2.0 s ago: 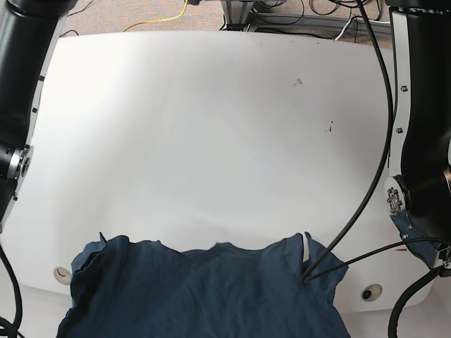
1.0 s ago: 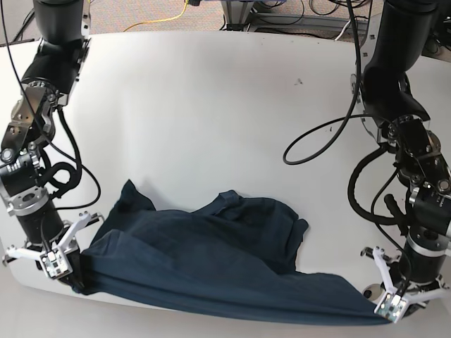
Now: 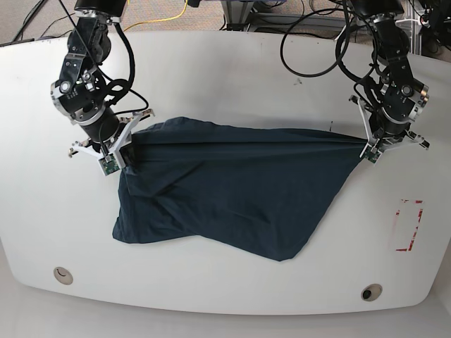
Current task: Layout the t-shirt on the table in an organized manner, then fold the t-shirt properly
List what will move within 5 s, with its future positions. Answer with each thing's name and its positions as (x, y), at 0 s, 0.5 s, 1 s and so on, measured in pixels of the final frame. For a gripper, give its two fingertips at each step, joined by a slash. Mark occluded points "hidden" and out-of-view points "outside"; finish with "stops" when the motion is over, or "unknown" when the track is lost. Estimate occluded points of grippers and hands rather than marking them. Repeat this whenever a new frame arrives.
dark blue t-shirt: (233, 183) (252, 159) (277, 144) (290, 138) (295, 131) stops
robot's left gripper: (380, 146)/(379, 146) (416, 127)/(415, 126) (447, 152)/(447, 151) outside outside outside (425, 151)/(404, 137) (382, 143)/(360, 129) (367, 142)/(346, 127) stops
robot's right gripper: (130, 166)/(129, 166) (171, 110)/(170, 111) (220, 85)/(219, 86) (248, 71)/(217, 92) (245, 67)/(209, 92) (240, 73)/(204, 97) (201, 134)/(161, 151) (182, 192)/(144, 202) (174, 208)/(141, 212) (178, 207)/(147, 207) (198, 205)/(174, 206)

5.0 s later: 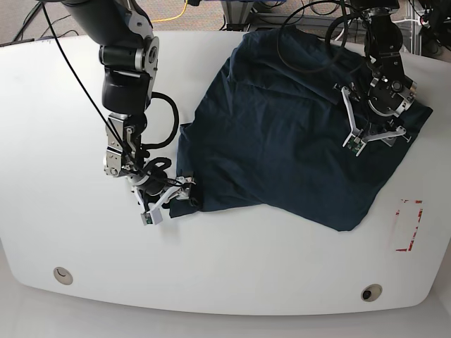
dark blue t-shirt: (295, 130) (295, 130) (294, 128) (293, 126) (301, 141) (314, 162) (314, 165) (314, 167) stops
robot's left gripper: (367, 141)/(346, 127) (354, 128)/(334, 112) (299, 90)/(282, 71) (303, 92)/(286, 73) (359, 120)/(341, 104) (372, 168)/(355, 153) (390, 194)/(372, 177) (383, 151)/(364, 133) (376, 105)/(357, 88) (365, 104)/(347, 87) (358, 115)/(340, 97)
robot's right gripper: (198, 205)/(174, 206) (186, 202)/(182, 203) (181, 202)/(177, 202) (178, 201)/(175, 201) (178, 198)/(175, 198) (179, 197)/(175, 197) (179, 196)/(176, 197) (181, 196)/(178, 197) stops

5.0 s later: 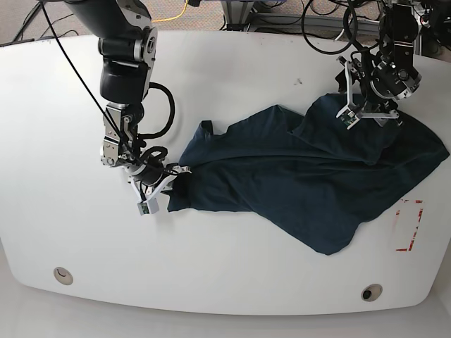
dark blue t-shirt: (314, 169) (314, 169) (314, 169) (314, 170) (314, 170) (303, 169) (295, 211) (288, 252) (282, 294) (261, 315) (246, 322)
robot's left gripper: (358, 115)/(340, 97) (365, 117)/(348, 100) (363, 119)/(346, 102) (349, 113)/(348, 112) (351, 118)/(350, 117) (367, 139)/(366, 138) (393, 196)/(392, 195) (428, 274)/(426, 274) outside outside outside
robot's right gripper: (183, 196)/(180, 197) (183, 196)/(179, 196) (183, 196)/(180, 196) (183, 196)/(180, 196) (182, 194)/(179, 195) (170, 201)/(169, 201) (143, 237)/(141, 237) (121, 271)/(119, 271) outside outside outside

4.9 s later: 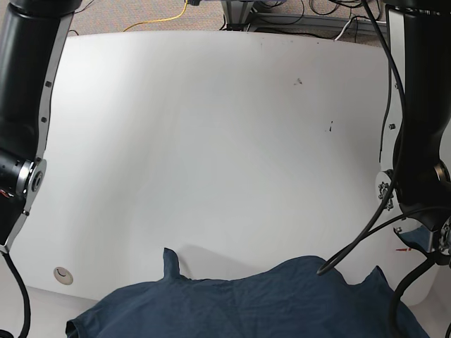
dark blue t-shirt: (250, 324) (229, 313) (222, 299) (216, 258) (213, 218) (219, 182) (225, 146) (229, 139) (231, 137) (231, 135) (233, 133)
robot's left gripper: outside outside outside (389, 326)/(387, 326) (369, 234)/(368, 233) (365, 162)/(364, 161) (375, 128)/(374, 127) (377, 121)/(376, 120) (383, 120)/(382, 119) (383, 120)/(383, 119) (390, 122)/(389, 121)
robot's right gripper: outside outside outside (37, 304)/(35, 305) (61, 219)/(59, 220) (87, 141)/(85, 142) (111, 99)/(99, 105) (122, 91)/(95, 104) (117, 79)/(89, 85) (113, 80)/(87, 79) (104, 92)/(85, 85)

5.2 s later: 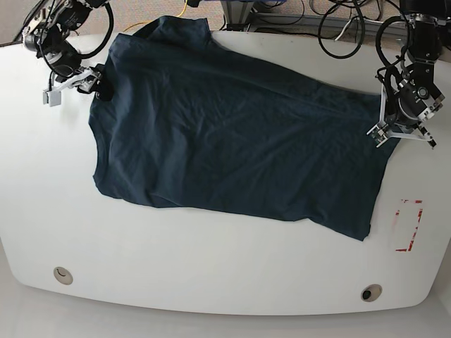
dark blue t-shirt: (234, 132) (237, 132) (237, 132) (237, 132) (237, 132) (237, 131) (233, 137) (230, 181) (232, 234) (209, 268) (207, 294)
robot's left gripper: (392, 126)/(392, 125) (395, 129)/(394, 128) (394, 130)/(393, 129) (394, 129)/(393, 128) (394, 129)/(393, 128) (394, 129)/(393, 128) (392, 139)/(392, 138) (415, 231)/(414, 230) (406, 325)/(404, 324) outside outside
robot's right gripper: (108, 97)/(92, 90) (119, 81)/(104, 74) (121, 69)/(105, 64) (139, 76)/(122, 72) (134, 63)/(133, 62) (133, 62)/(132, 62) (118, 81)/(116, 81) (77, 155)/(76, 156) (39, 230)/(37, 231) (18, 290)/(17, 290) outside

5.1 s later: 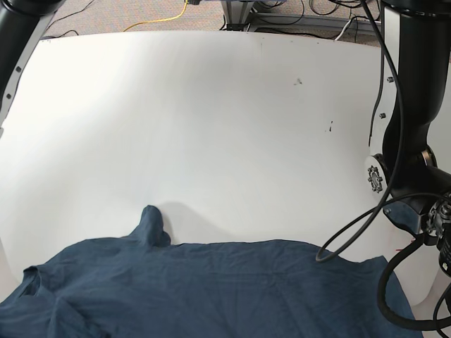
dark blue t-shirt: (208, 299) (206, 293) (202, 268) (206, 236) (216, 205) (225, 174) (231, 150) (235, 129) (233, 149) (224, 199) (218, 232)
robot's left gripper: outside outside outside (374, 269)/(372, 268) (394, 224)/(393, 224) (404, 170)/(403, 170) (405, 124)/(404, 124) (406, 99)/(405, 98) (418, 195)/(416, 194) (403, 285)/(401, 284) outside
robot's right gripper: outside outside (14, 268)/(12, 268) (28, 215)/(27, 215) (49, 170)/(48, 170) (79, 118)/(78, 119) (89, 95)/(88, 95) (96, 67)/(94, 68) (81, 119)/(80, 119) (47, 202)/(46, 202) (30, 272)/(29, 273)

